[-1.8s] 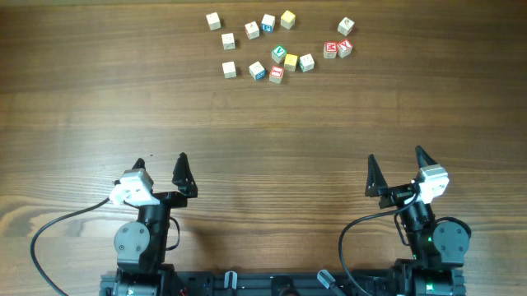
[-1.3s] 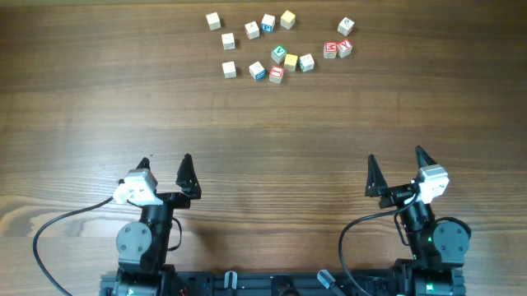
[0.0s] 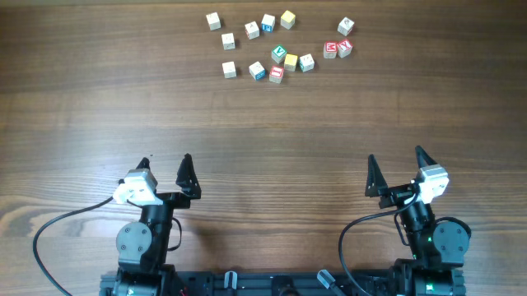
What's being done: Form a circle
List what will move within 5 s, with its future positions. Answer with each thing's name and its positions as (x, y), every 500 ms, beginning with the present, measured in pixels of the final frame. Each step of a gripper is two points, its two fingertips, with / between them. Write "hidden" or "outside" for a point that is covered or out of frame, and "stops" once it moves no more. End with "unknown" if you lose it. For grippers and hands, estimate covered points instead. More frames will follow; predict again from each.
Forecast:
robot's left gripper: (148, 158)/(187, 155) (143, 155)/(182, 151) (132, 138)/(174, 133) (146, 72)/(189, 62) (171, 16)/(215, 13) (241, 36)/(280, 38) (248, 64)/(278, 54) (255, 69)/(265, 64) (231, 70)/(239, 67) (226, 116)/(234, 113) (244, 144)/(251, 143)

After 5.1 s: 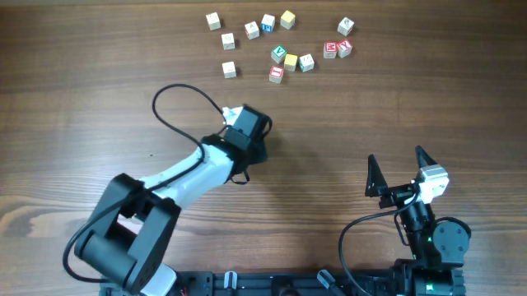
robot's left gripper: (247, 148)/(255, 147) (254, 146)/(262, 145) (256, 134)/(264, 134) (243, 131)/(250, 129) (240, 133)/(248, 133) (227, 127)/(235, 126) (232, 128)/(240, 128) (227, 126)/(247, 127) (214, 32)/(256, 35) (220, 68)/(246, 66) (227, 65)/(243, 63)

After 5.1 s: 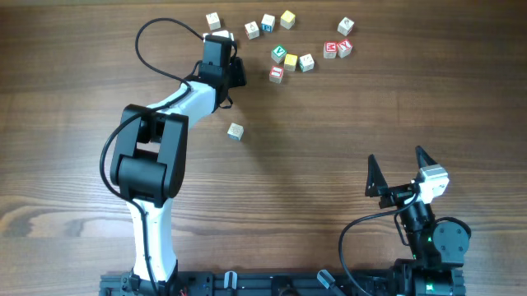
robot's left gripper: (230, 67)/(240, 66) (233, 73)/(240, 73) (257, 103)/(265, 104) (254, 119)/(263, 120) (249, 118)/(260, 119) (248, 118)/(261, 119) (246, 113)/(267, 115) (205, 82)/(251, 86) (163, 95)/(210, 92) (147, 132)/(193, 127) (147, 134)/(193, 129)
robot's right gripper: (372, 155)/(415, 147) (372, 155)/(415, 147) (372, 155)/(415, 147) (372, 155)/(415, 147) (372, 155)/(415, 147) (372, 155)/(415, 147) (372, 155)/(415, 147) (372, 155)/(415, 147) (372, 155)/(415, 147) (370, 154)/(399, 151) (374, 151)/(381, 157)

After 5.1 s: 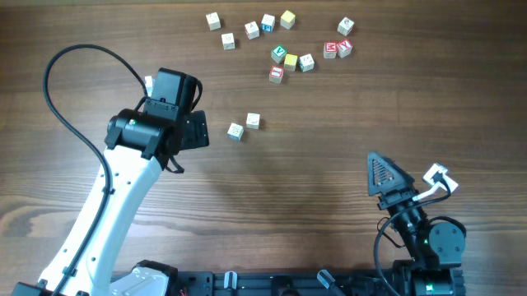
white block with green side: (306, 62) (306, 62) (306, 62) (306, 62) (306, 62) hidden hidden (311, 62) (292, 112) (273, 135) hidden
robot's right gripper: (371, 153)/(381, 156) (356, 140)/(380, 142) (332, 71)/(366, 75) (303, 56)/(337, 49) (298, 70)/(320, 59) (301, 58)/(313, 52) (303, 58)/(311, 55) (307, 54)/(316, 52) (291, 104)/(300, 104) (270, 131)/(279, 133) (267, 126)/(276, 128)

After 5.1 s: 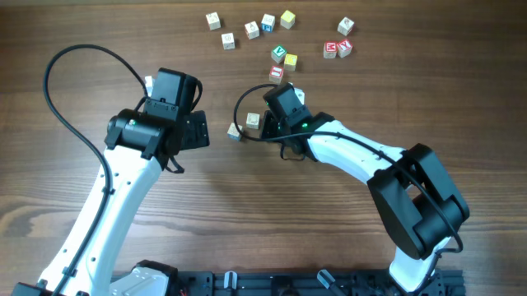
yellow block: (291, 62) (291, 62) hidden hidden hidden hidden hidden (271, 163) hidden hidden hidden
robot's right gripper: (267, 125)/(276, 128) (264, 124)/(279, 128) (259, 99)/(293, 101) (277, 34)/(318, 29) (277, 62)/(303, 60) (285, 60)/(294, 60) (293, 59)/(304, 59) (277, 148)/(287, 148) (254, 158)/(264, 158) (253, 155)/(268, 154) (245, 159)/(279, 157)

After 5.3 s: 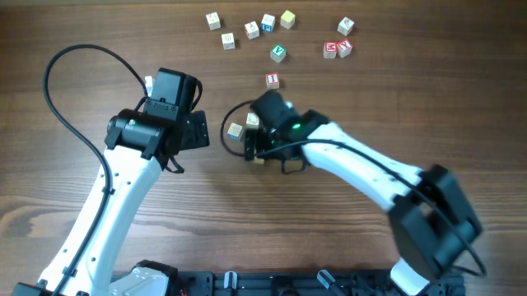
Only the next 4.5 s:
red letter I block: (273, 81) (273, 81) hidden hidden (265, 78) hidden hidden (233, 148) stops
robot's left gripper: (148, 134)/(194, 129) (148, 134)/(194, 129) (148, 134)/(194, 129) (148, 134)/(194, 129) (146, 134)/(192, 129) (136, 120)/(183, 114) (80, 156)/(115, 124) stops
robot's right gripper: (251, 146)/(289, 146) (266, 63)/(303, 64) (260, 76)/(282, 75) (270, 82)/(280, 82) (255, 86)/(266, 87) (241, 126)/(252, 124) (236, 144)/(247, 142) (229, 147)/(252, 142) (231, 132)/(271, 122) (249, 147)/(290, 137)

